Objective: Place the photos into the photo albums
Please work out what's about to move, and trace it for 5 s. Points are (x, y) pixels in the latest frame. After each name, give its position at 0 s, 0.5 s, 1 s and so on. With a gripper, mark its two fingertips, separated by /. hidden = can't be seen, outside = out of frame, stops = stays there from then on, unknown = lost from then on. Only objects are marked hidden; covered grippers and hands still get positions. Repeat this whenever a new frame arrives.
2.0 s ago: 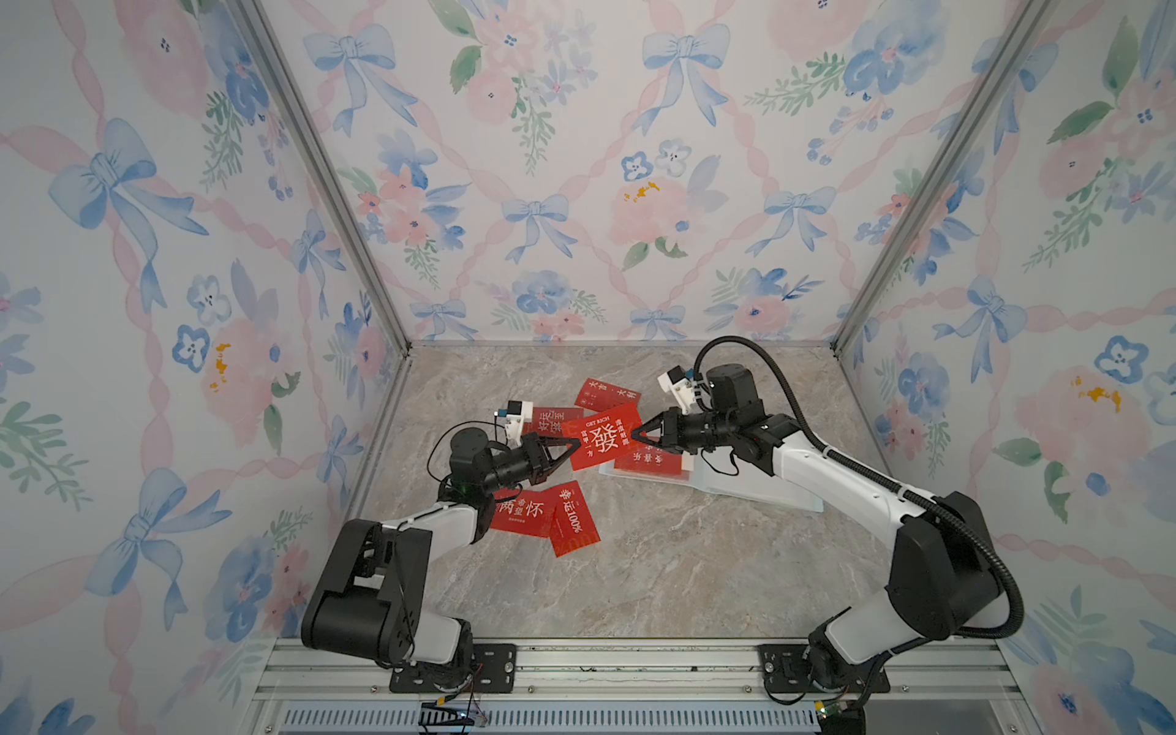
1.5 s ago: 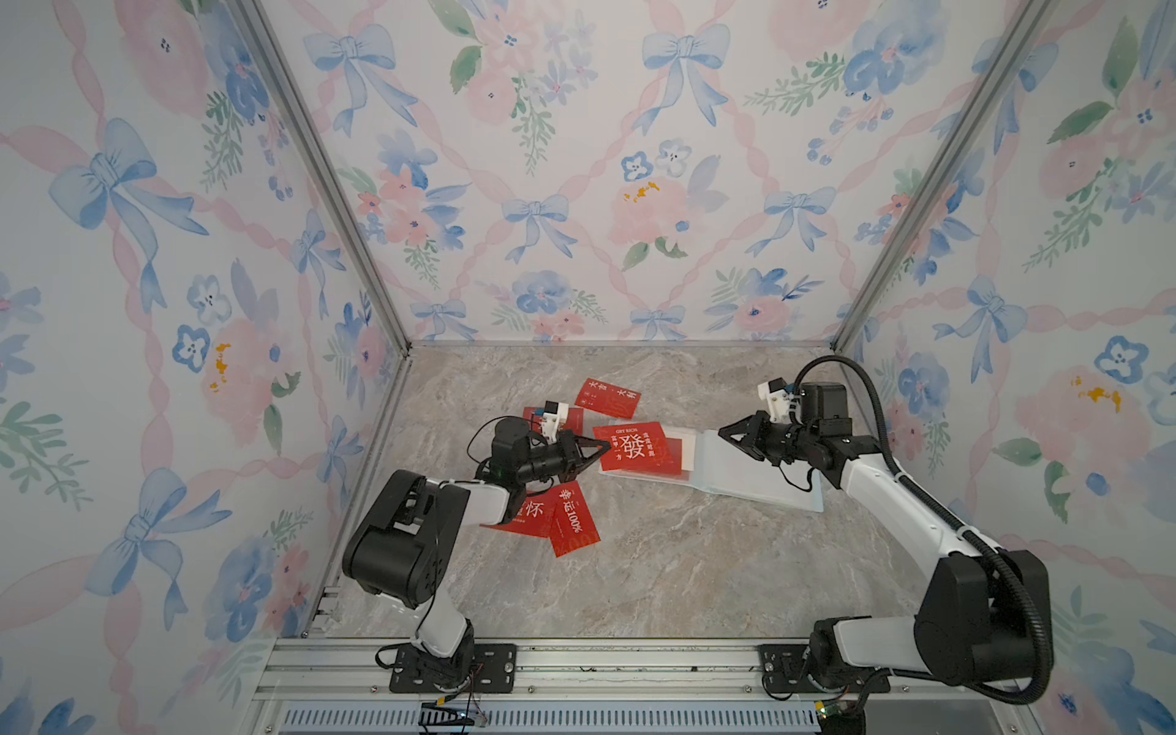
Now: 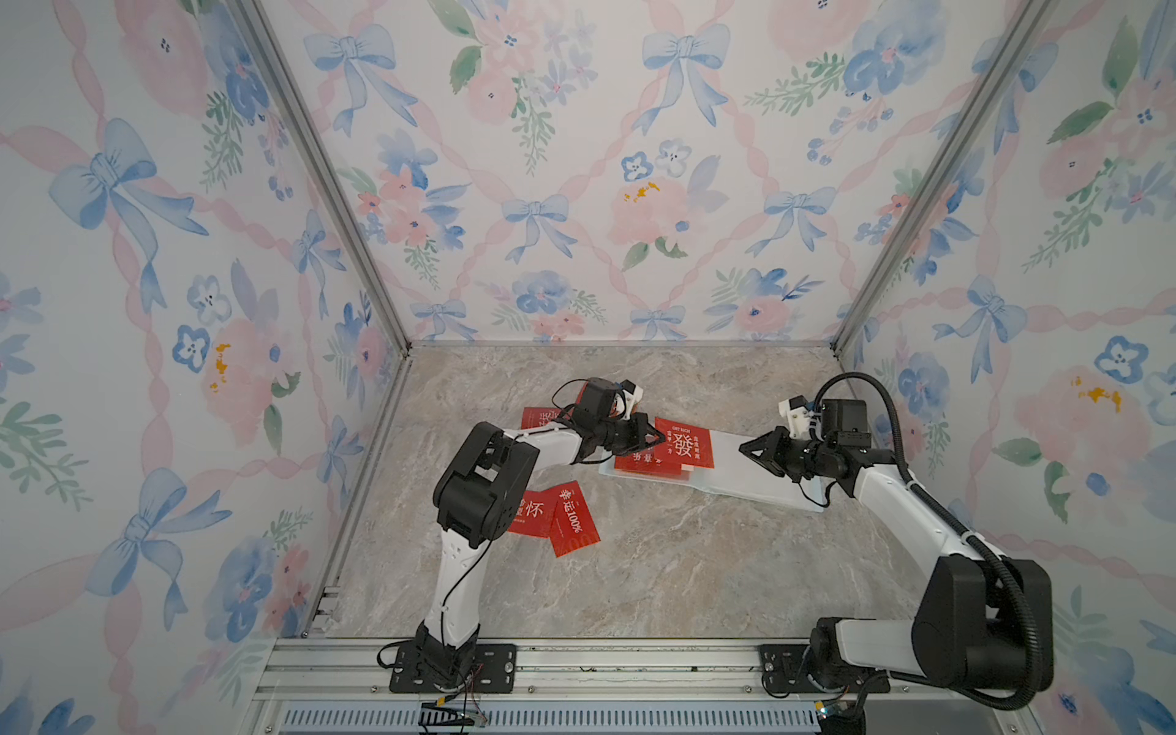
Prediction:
red card with large 發 character: (680, 443) (684, 448) (693, 459) (702, 462) (713, 465) (726, 465) stops
robot's left gripper: (664, 439)/(665, 439) (666, 447)/(666, 446) (673, 455)/(673, 454) (683, 457)/(683, 457) (694, 458)/(694, 458) (706, 455)/(707, 455) (712, 458)/(713, 458) (704, 463)/(718, 459) (703, 464)/(720, 462) (702, 454)/(722, 454) (662, 422)/(684, 420)
robot's right gripper: (742, 448)/(745, 451) (742, 448)/(745, 451) (743, 448)/(746, 451) (744, 448)/(747, 450) (748, 447)/(752, 450) (756, 447)/(759, 450) (761, 452)/(764, 455) (762, 457)/(765, 460) (761, 457)/(765, 460) (755, 460)/(758, 463) (703, 453)/(707, 455)

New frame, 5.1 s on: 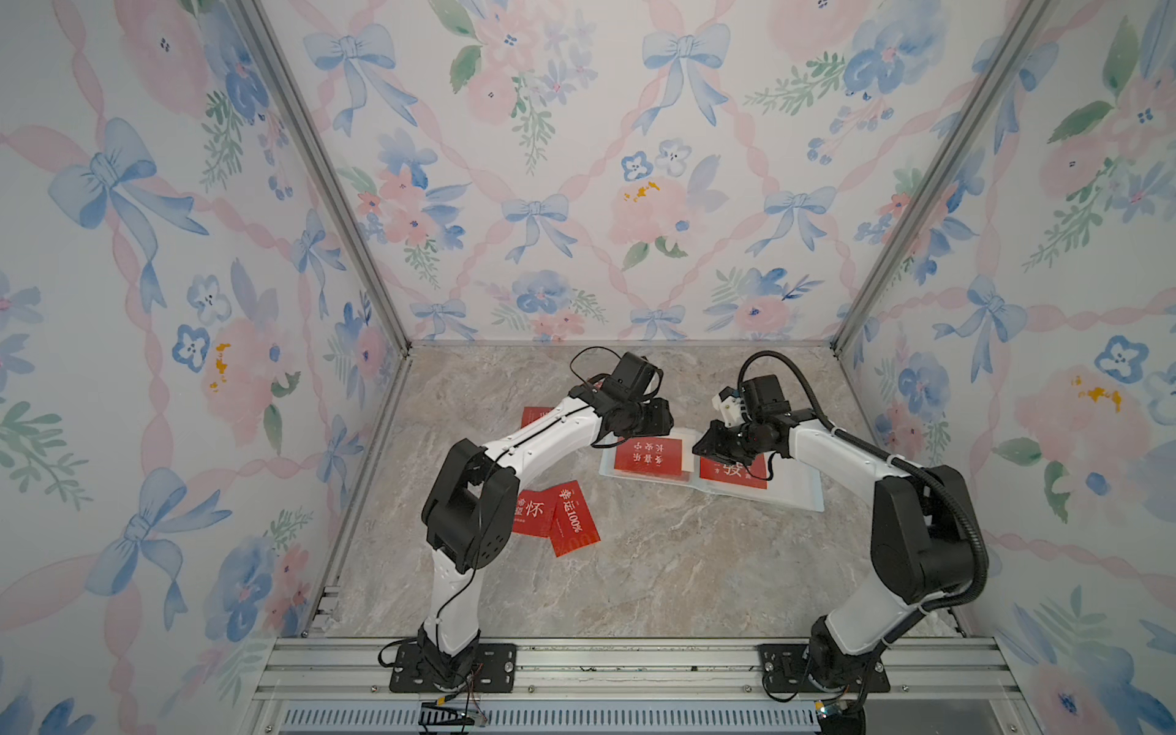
robot's left gripper: (651, 426)/(673, 424) (622, 437)/(643, 434) (619, 440)/(641, 437) (607, 439)/(628, 435) (648, 446)/(668, 444) (706, 469)/(722, 469) (715, 471)/(727, 471) stops
robot's right gripper: (693, 451)/(697, 452) (698, 464)/(702, 464) (710, 454)/(715, 455) (784, 461)/(790, 465) (796, 475)/(803, 481) (794, 474)/(801, 482) (791, 471)/(798, 478) (791, 474)/(799, 481) (774, 467)/(781, 473) (773, 453)/(781, 459) (772, 455)/(781, 461)

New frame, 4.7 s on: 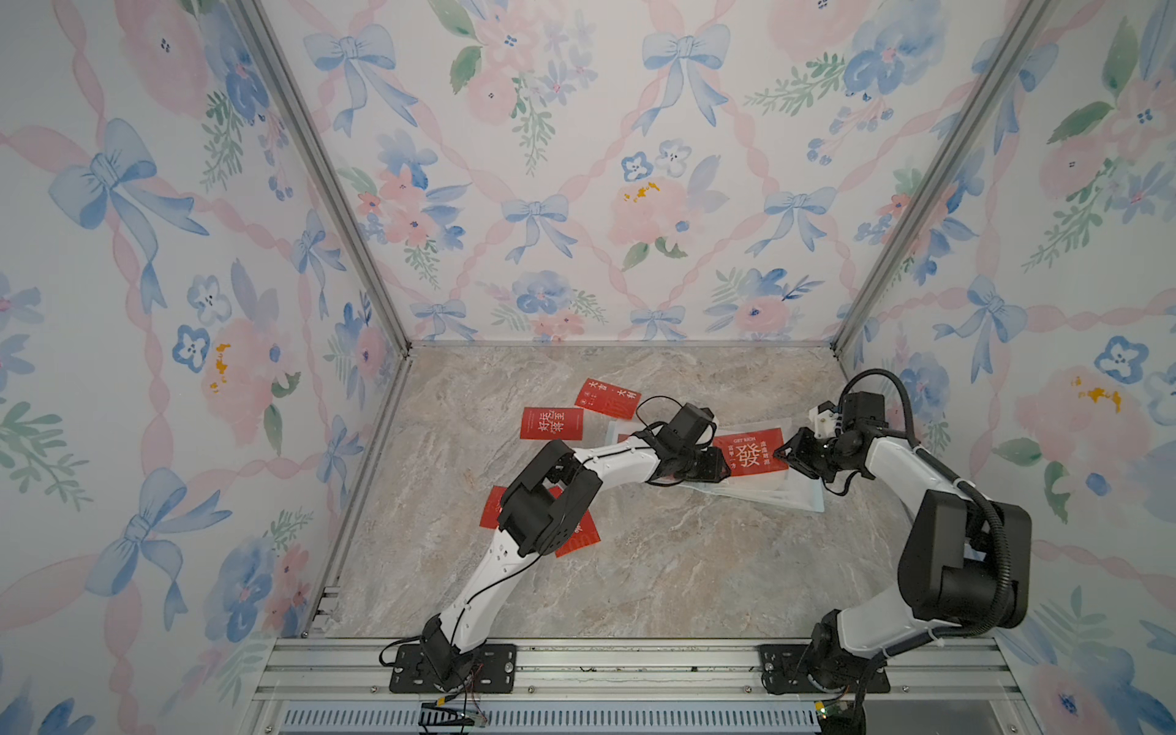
red card with large 發 character: (750, 452) (750, 450) (748, 448) (736, 443) (706, 450) (669, 450) stops
robot's left gripper: (720, 473)/(731, 473) (720, 474)/(732, 474) (721, 475)/(732, 475) (714, 473)/(727, 473) (674, 448)/(689, 446) (622, 456)/(636, 453) (562, 457)/(575, 452) (533, 475)/(546, 467) (534, 494)/(546, 487) (506, 493)/(520, 482) (488, 497)/(504, 484)
robot's right gripper: (774, 454)/(783, 460) (772, 448)/(781, 454) (769, 442)/(778, 448) (748, 434)/(755, 440) (709, 427)/(717, 432) (655, 425)/(664, 428) (654, 426)/(663, 429) (637, 441)/(648, 444) (600, 466)/(611, 468) (546, 503)/(557, 504) (546, 515)/(557, 517)

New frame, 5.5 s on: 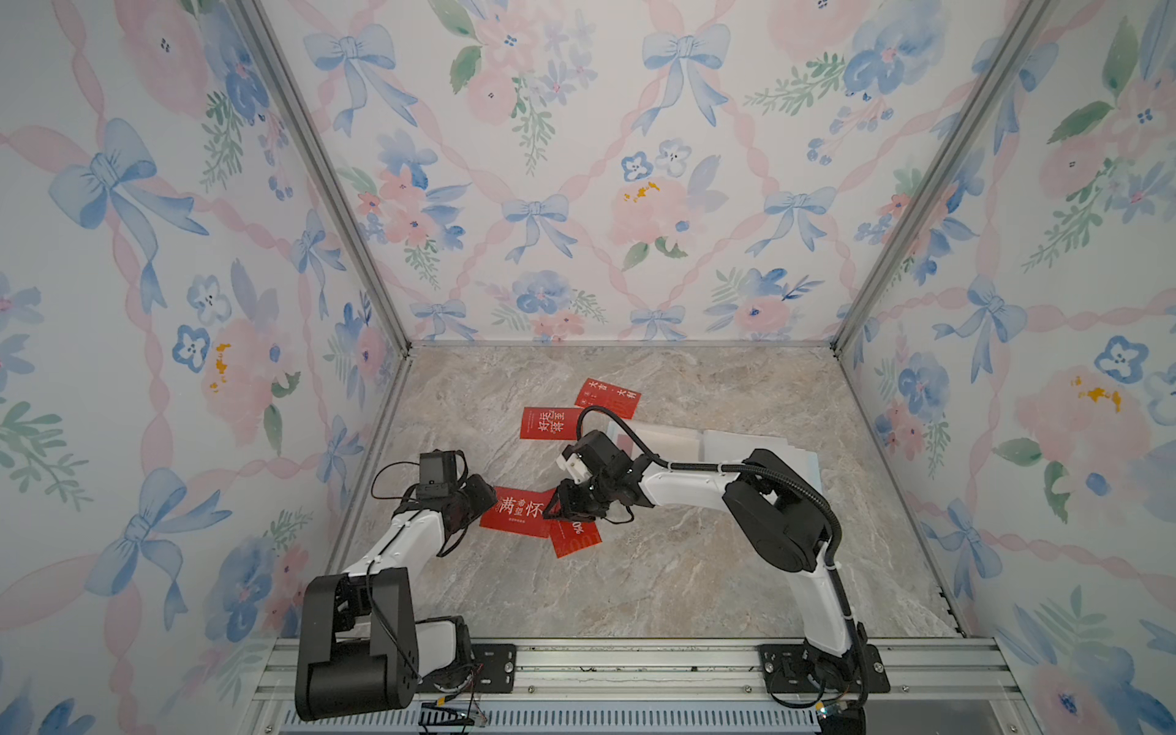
red card with 满怀 lettering: (520, 511) (520, 509) (521, 507) (524, 500) (526, 499) (527, 497) (533, 490) (563, 451) (632, 420) (712, 426) (747, 439)
robot's left gripper: (477, 504)/(493, 491) (487, 505)/(501, 494) (487, 505)/(501, 494) (491, 506)/(505, 495) (493, 506)/(507, 496) (494, 502)/(507, 492) (493, 483)/(506, 474) (497, 475)/(510, 466) (520, 464)/(532, 456) (551, 461)/(564, 454) (598, 456)/(612, 451)
robot's right gripper: (543, 515)/(555, 517) (542, 514)/(554, 516) (543, 505)/(554, 509) (540, 492)/(549, 497) (543, 494)/(546, 496) (544, 493)/(544, 494) (549, 493)/(549, 494) (579, 445)/(580, 446) (651, 416)/(652, 416) (737, 421)/(737, 421) (765, 446)/(765, 447)

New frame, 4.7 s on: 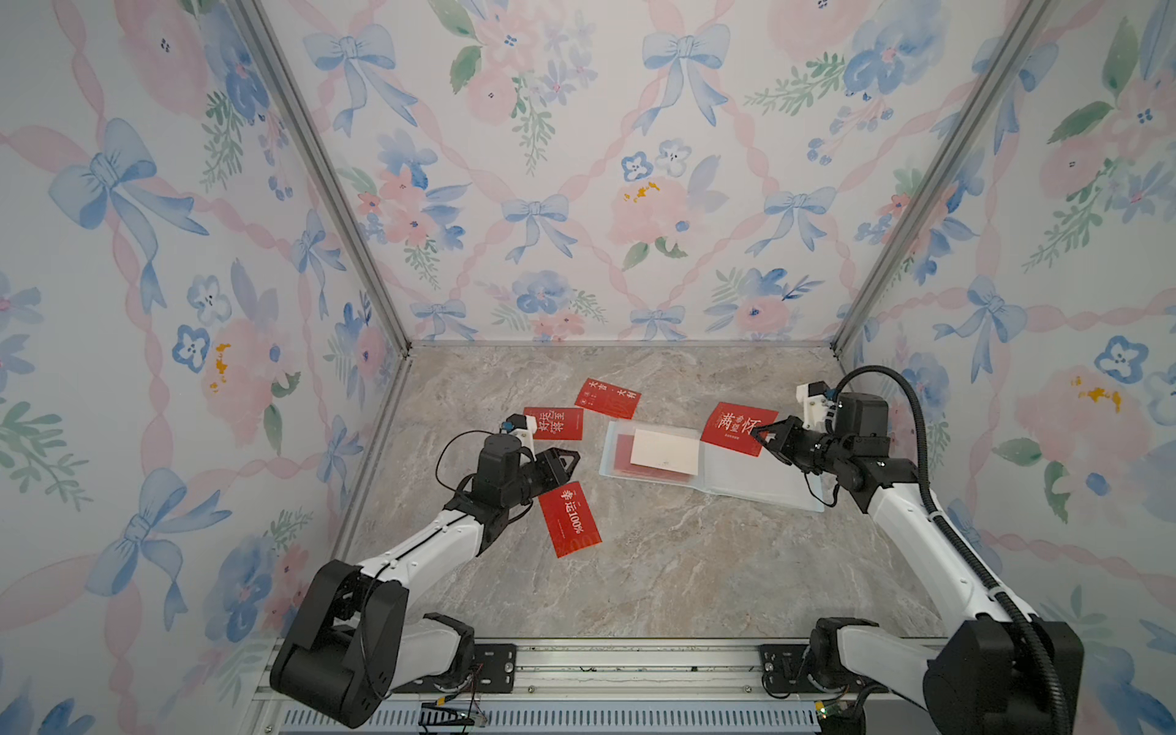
red card with 满怀 lettering: (739, 428) (748, 444) (739, 451) (736, 450) (734, 447) (728, 451) (711, 456) (692, 460) (672, 457) stops
robot's left gripper: (566, 462)/(579, 456) (609, 449)/(622, 444) (624, 438)/(636, 433) (624, 450)/(637, 445) stops
robot's right gripper: (753, 432)/(753, 432) (765, 446)/(765, 447) (755, 452)/(756, 453) (749, 453)/(750, 453) (751, 447)/(751, 447) (744, 454)/(744, 454) (730, 460)/(730, 460) (714, 466)/(714, 466) (685, 458)/(685, 458) (684, 459)/(690, 462) (696, 460)/(704, 463)

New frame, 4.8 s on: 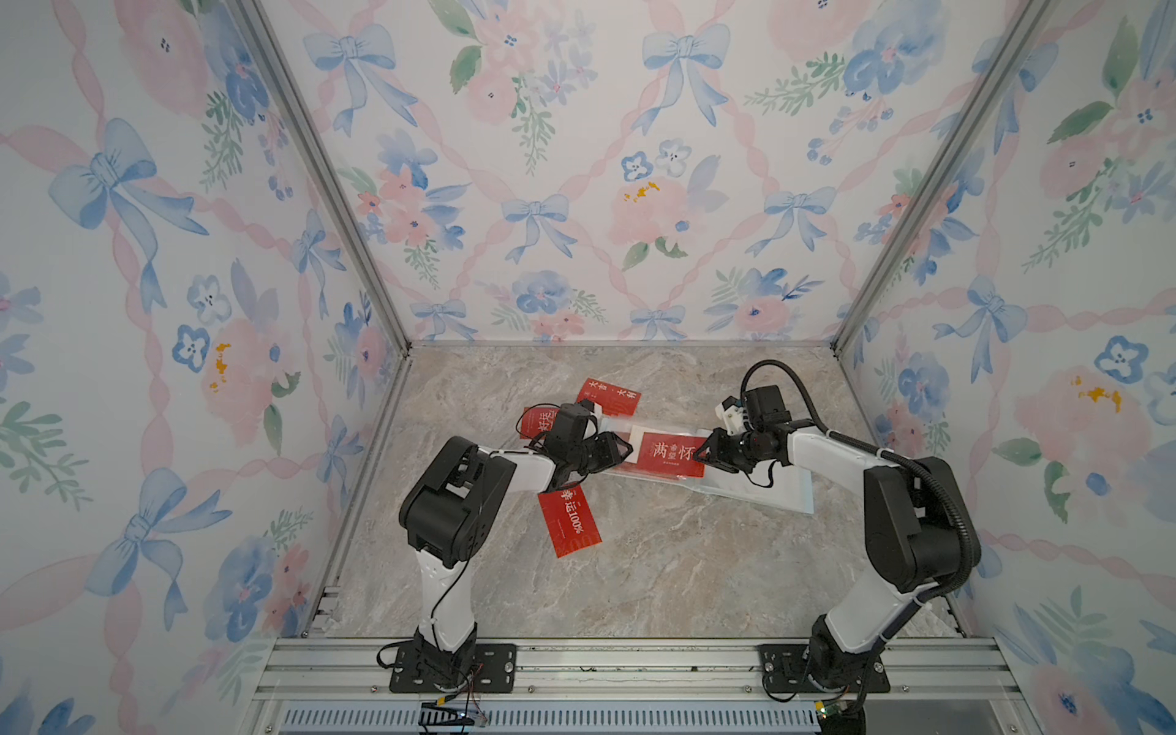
red card with 满怀 lettering: (671, 454) (665, 458) (652, 454) (643, 452) stops
robot's left gripper: (620, 454)/(632, 449) (620, 454)/(632, 449) (619, 454)/(631, 449) (619, 454)/(631, 449) (611, 453)/(623, 448) (586, 462)/(598, 457) (560, 479)/(572, 473) (549, 510)/(561, 502) (538, 514)/(551, 505) (533, 503)/(546, 494) (530, 484)/(543, 476)
robot's right gripper: (694, 457)/(701, 460) (696, 465)/(700, 466) (682, 463)/(685, 464) (672, 453)/(675, 454) (678, 448)/(682, 449) (685, 455)/(690, 456) (649, 484)/(655, 484) (619, 488)/(625, 488) (575, 551)/(581, 549) (574, 567)/(581, 565) (572, 578)/(579, 576)

